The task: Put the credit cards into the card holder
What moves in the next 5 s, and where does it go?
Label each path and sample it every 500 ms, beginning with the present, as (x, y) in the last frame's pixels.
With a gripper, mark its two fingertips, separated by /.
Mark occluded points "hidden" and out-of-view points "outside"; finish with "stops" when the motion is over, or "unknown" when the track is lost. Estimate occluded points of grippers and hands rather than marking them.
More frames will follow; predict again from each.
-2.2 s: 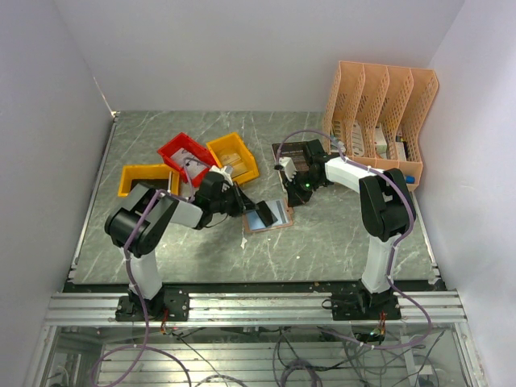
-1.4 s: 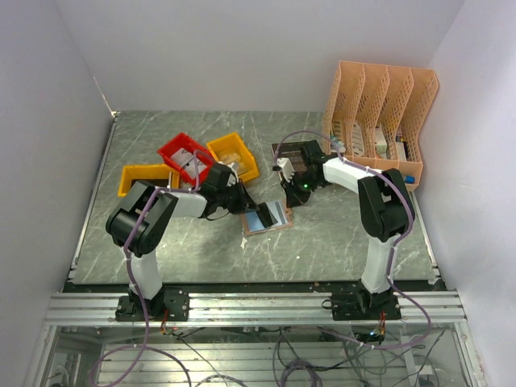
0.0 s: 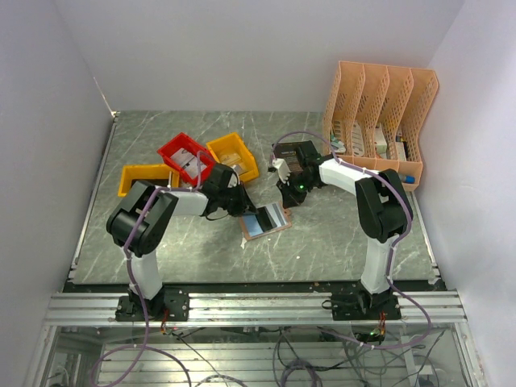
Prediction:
black credit card: (264, 219) (267, 219) (268, 219) hidden (269, 219) (270, 219) (271, 219) (272, 217) (274, 214) stops
robot's right gripper: (283, 208)/(284, 207) (283, 208)/(284, 206) (277, 208)/(277, 206) (255, 225)/(255, 223) (254, 221)/(254, 219) (260, 217)/(260, 215) (258, 220)/(258, 219) (258, 222)/(258, 220) (268, 216)/(268, 215) (274, 213)/(274, 211) (280, 209)/(282, 197)

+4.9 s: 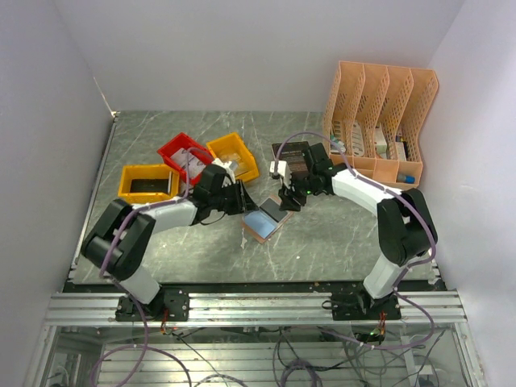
robot's left gripper: (252, 209)/(258, 208) (226, 204)/(243, 201) (230, 231)/(242, 224) (235, 236)/(247, 227) (239, 234)/(251, 225) (240, 232)/(252, 223) (242, 224)/(254, 218) (257, 211)/(269, 206) (266, 207)/(272, 204) (264, 208)/(264, 208) (263, 208)/(263, 208)

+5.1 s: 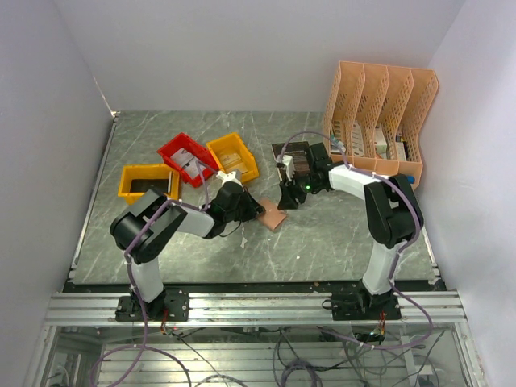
robot's right gripper: (278, 208)/(282, 201) (278, 199)/(283, 187) (275, 203)/(278, 195) (277, 201)/(278, 198) (278, 202)/(279, 198) (278, 201)/(279, 199) (277, 201)/(277, 200) (273, 208)/(273, 207) stops

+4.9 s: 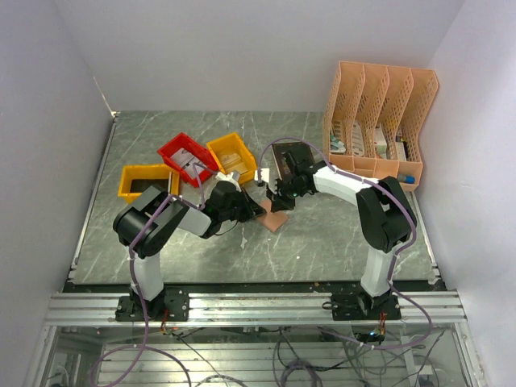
robot's left gripper: (265, 211)/(265, 211) (265, 211)/(265, 211) (265, 212)/(265, 212) (265, 212)/(265, 212) (265, 212)/(265, 212) (265, 212)/(265, 212) (265, 213)/(265, 213) (266, 214)/(266, 214) (263, 206)/(263, 206) (264, 237)/(264, 237) (275, 231)/(275, 231)
robot's right gripper: (272, 211)/(272, 210) (272, 212)/(272, 211) (271, 213)/(271, 212) (271, 214)/(271, 212) (272, 215)/(272, 214) (272, 217)/(272, 214) (271, 219)/(271, 212) (275, 230)/(274, 217) (291, 213)/(291, 208) (291, 224)/(290, 217) (289, 216)/(286, 204)

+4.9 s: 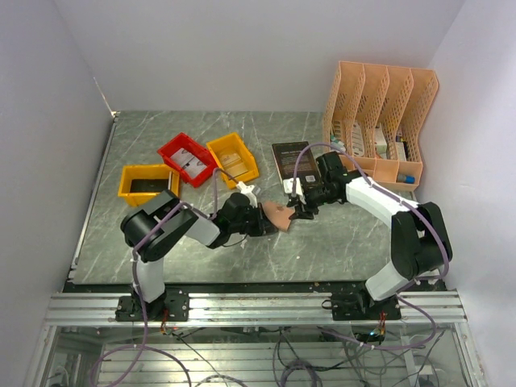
robot's left gripper: (277, 229)/(277, 229) (271, 212)/(271, 212) stops
robot's right gripper: (289, 218)/(287, 207) (283, 213)/(280, 204) (282, 212)/(280, 206) (280, 209)/(279, 205) (280, 207)/(280, 206) (279, 211)/(279, 210) (279, 213)/(279, 211) (280, 214)/(279, 213) (280, 214)/(279, 213) (280, 218)/(280, 217) (281, 217)/(277, 210)

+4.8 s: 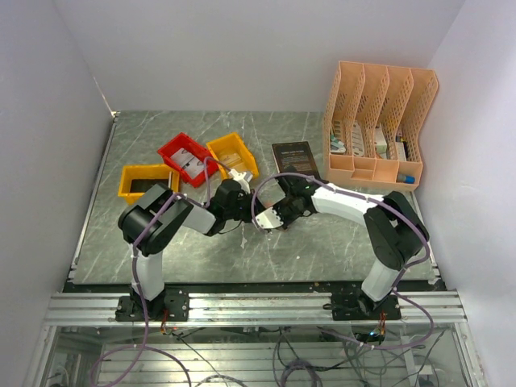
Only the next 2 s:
robot's left gripper: (271, 215)/(271, 215) (255, 193)/(263, 194) (191, 127)/(217, 126) (170, 90)/(201, 92) (174, 94)/(205, 98)
robot's right gripper: (281, 219)/(279, 217) (286, 204)/(283, 184) (339, 129)/(365, 109) (360, 84)/(394, 73) (361, 82)/(394, 74)

